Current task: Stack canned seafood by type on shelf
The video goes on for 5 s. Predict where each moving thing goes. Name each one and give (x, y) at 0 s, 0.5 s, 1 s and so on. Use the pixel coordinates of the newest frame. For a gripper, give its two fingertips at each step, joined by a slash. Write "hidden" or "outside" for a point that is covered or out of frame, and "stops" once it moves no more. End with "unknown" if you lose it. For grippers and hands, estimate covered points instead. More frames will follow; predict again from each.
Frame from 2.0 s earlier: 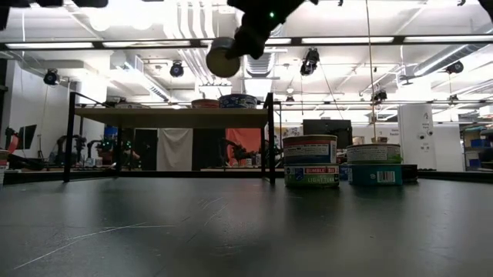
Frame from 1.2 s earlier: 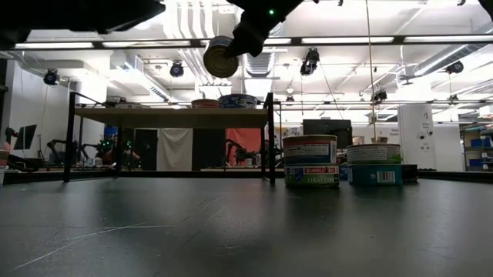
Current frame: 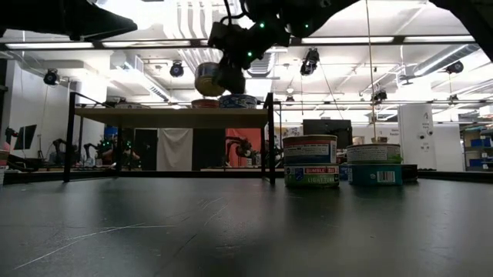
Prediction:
gold can with blue label: (210, 79) (213, 77) (215, 74) (212, 77) (207, 81) (206, 83) (207, 84) (207, 85) (207, 86) stops
right gripper: (213, 84)/(216, 71) (213, 78)/(218, 69) (212, 72)/(219, 67) (208, 74)/(216, 69) (203, 77)/(211, 72) (203, 82)/(211, 75) (203, 84)/(210, 76) (203, 87)/(210, 77) (203, 89)/(209, 78) (203, 94)/(210, 76) (213, 84)/(216, 70)

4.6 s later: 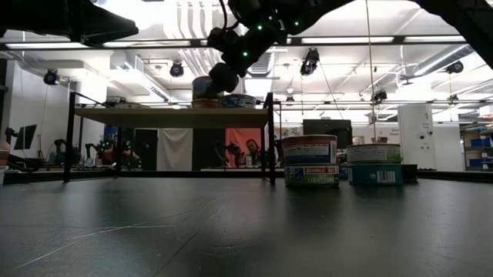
green and white can: (374, 154) (374, 154) (374, 154) (374, 154) (374, 154) (374, 154) (374, 154) (374, 154) (375, 154) (381, 154) (395, 153)
teal can with barcode: (375, 175) (375, 175) (375, 175) (375, 175) (375, 175) (375, 175) (375, 175) (375, 175) (376, 175) (383, 175) (396, 177)
left gripper: (139, 32)/(136, 25) (140, 34)/(136, 25) (141, 37)/(137, 25) (150, 38)/(143, 18) (160, 39)/(151, 11) (165, 40)/(158, 10) (159, 50)/(157, 23) (153, 52)/(153, 26) (151, 46)/(151, 24) (153, 48)/(156, 32) (156, 44)/(158, 31)
right gripper: (203, 95)/(210, 75) (215, 81)/(218, 69) (226, 67)/(226, 63) (264, 56)/(262, 53) (308, 56)/(306, 52) (351, 88)/(347, 84) (378, 93)/(375, 90) (387, 110)/(383, 108) (378, 138)/(374, 136) (389, 148)/(384, 147) (395, 135)/(391, 133)

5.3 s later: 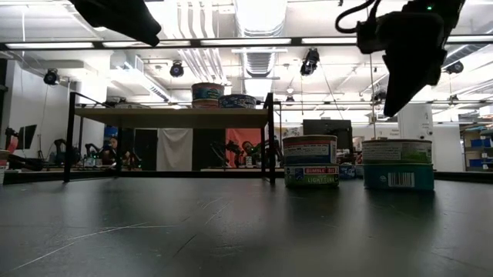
green and white can: (398, 152) (398, 152) (398, 152) (398, 152) (399, 152) (402, 152) (408, 151) stops
teal can with barcode: (399, 177) (399, 177) (399, 177) (399, 177) (401, 177) (404, 177) (409, 178) stops
left gripper: (157, 43)/(159, 29) (159, 42)/(162, 25) (160, 42)/(164, 25) (165, 45)/(170, 30) (168, 47)/(174, 34) stops
right gripper: (389, 117)/(385, 115) (413, 136)/(408, 134) (409, 133)/(404, 130) (412, 131)/(406, 128) (420, 137)/(414, 134) (424, 143)/(419, 140) (431, 144)/(427, 141) (423, 130)/(418, 127) (406, 108)/(401, 105) (410, 130)/(399, 126) (413, 138)/(398, 134)

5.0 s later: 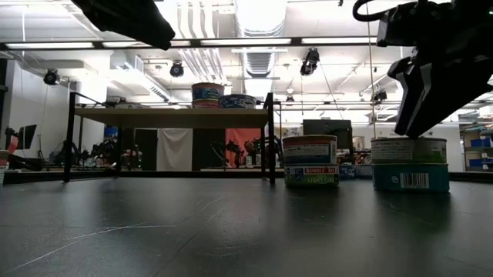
green and white can: (409, 151) (409, 151) (409, 151) (409, 151) (409, 151) (408, 151) (403, 152) (400, 152) stops
teal can with barcode: (411, 178) (411, 178) (411, 178) (411, 178) (411, 178) (410, 178) (405, 178) (402, 177) stops
left gripper: (169, 48)/(173, 34) (171, 45)/(176, 32) (173, 43)/(179, 29) (173, 42)/(180, 28) (175, 40)/(182, 28) (175, 38)/(183, 27) (175, 38)/(183, 26) (175, 38)/(183, 26) (175, 38)/(183, 27) (177, 36)/(186, 24) (184, 44)/(194, 36)
right gripper: (413, 138)/(398, 134) (412, 138)/(398, 134) (411, 138)/(398, 134) (411, 138)/(398, 134) (417, 123)/(404, 123) (415, 129)/(402, 127) (400, 148)/(391, 142) (395, 134)/(387, 130) (389, 122)/(382, 119) (387, 122)/(382, 119) (405, 130)/(399, 127)

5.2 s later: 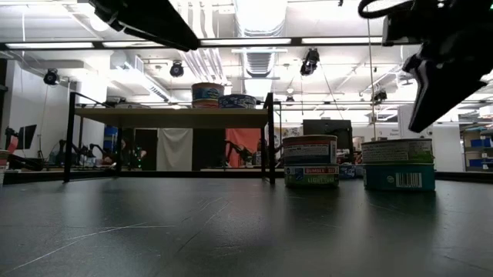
green and white can: (398, 152) (398, 152) (398, 152) (398, 152) (402, 145) (406, 138) (402, 138) (409, 135) stops
left gripper: (188, 50)/(199, 46) (191, 49)/(199, 44) (193, 48)/(200, 43) (196, 47)/(200, 41) (195, 48)/(200, 42) (195, 49)/(200, 44) (195, 49)/(200, 44) (195, 49)/(200, 44) (193, 39)/(198, 34) (191, 26)/(195, 21) (189, 14)/(193, 8)
right gripper: (417, 132)/(410, 129) (418, 129)/(411, 126) (418, 126)/(413, 123) (419, 122)/(414, 119) (430, 136)/(425, 132) (441, 149)/(436, 144) (438, 151)/(433, 147) (440, 164)/(434, 160) (435, 138)/(423, 135) (427, 103)/(407, 99) (420, 67)/(391, 64)

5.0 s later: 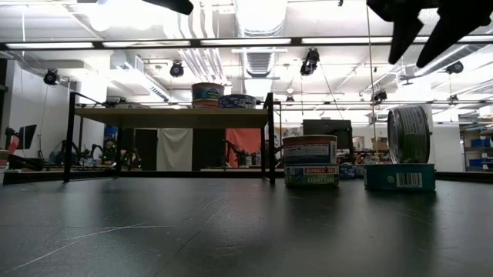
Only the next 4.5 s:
green and white can: (409, 135) (409, 135) (406, 135) (366, 78) (331, 39) (307, 40) (283, 9) (243, 2) (228, 1) (220, 6)
right gripper: (420, 67)/(391, 64) (428, 104)/(383, 97) (421, 125)/(378, 117) (374, 70)/(349, 67) (332, 31)/(324, 34) (304, 32)/(309, 40) (279, 5)/(286, 21) (242, 0)/(250, 8) (226, 0)/(235, 6) (216, 0)/(226, 9)

